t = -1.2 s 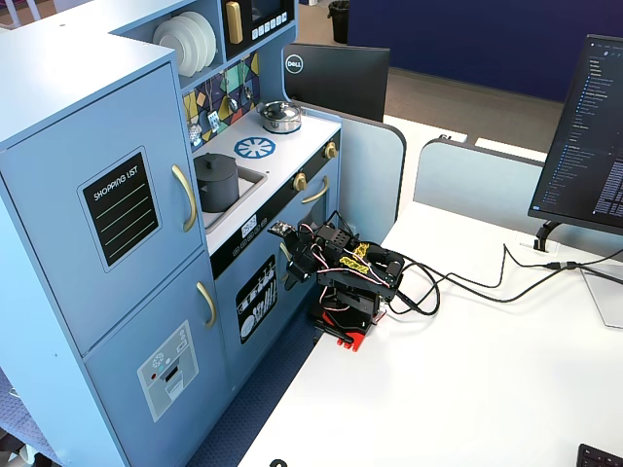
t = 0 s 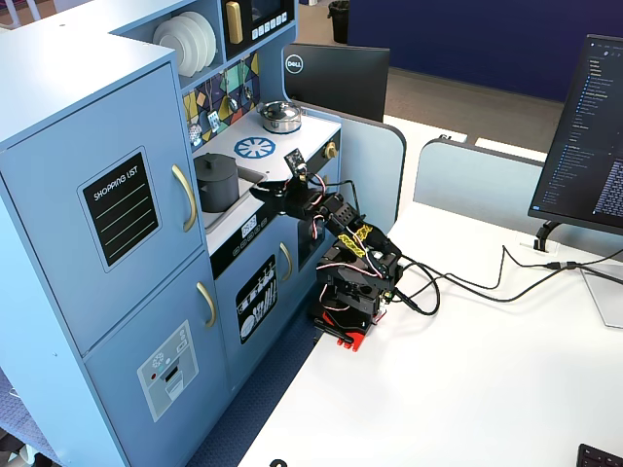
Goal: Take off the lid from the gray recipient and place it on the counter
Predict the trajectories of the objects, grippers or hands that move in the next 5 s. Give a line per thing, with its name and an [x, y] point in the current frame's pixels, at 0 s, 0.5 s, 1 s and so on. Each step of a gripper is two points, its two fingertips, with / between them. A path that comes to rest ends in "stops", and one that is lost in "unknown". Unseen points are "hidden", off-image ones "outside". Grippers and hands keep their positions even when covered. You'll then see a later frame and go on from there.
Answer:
dark gray pot lid: [214, 166] [214, 166] [214, 166] [214, 166] [213, 164] [211, 159] [234, 140] [265, 134] [271, 147] [270, 157] [270, 159]
black robot gripper: [249, 190]/[253, 186] [227, 179]/[241, 166] [216, 174]/[231, 161] [204, 172]/[216, 160] [198, 167]/[207, 158] [198, 159]/[205, 154] [227, 138]/[231, 135] [259, 131]/[265, 129] [265, 145]/[272, 142] [263, 154]/[271, 151] [260, 153]/[272, 152]

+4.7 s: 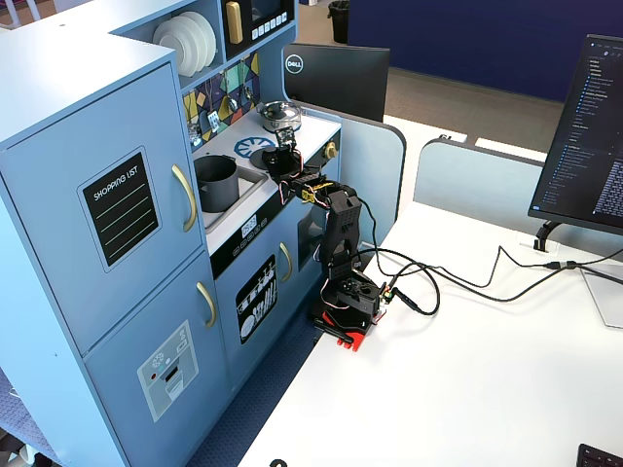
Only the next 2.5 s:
black robot gripper: [263, 156]/[271, 153] [258, 152]/[273, 151] [252, 147]/[274, 148] [259, 169]/[276, 169] [270, 238]/[273, 234] [273, 276]/[274, 270]

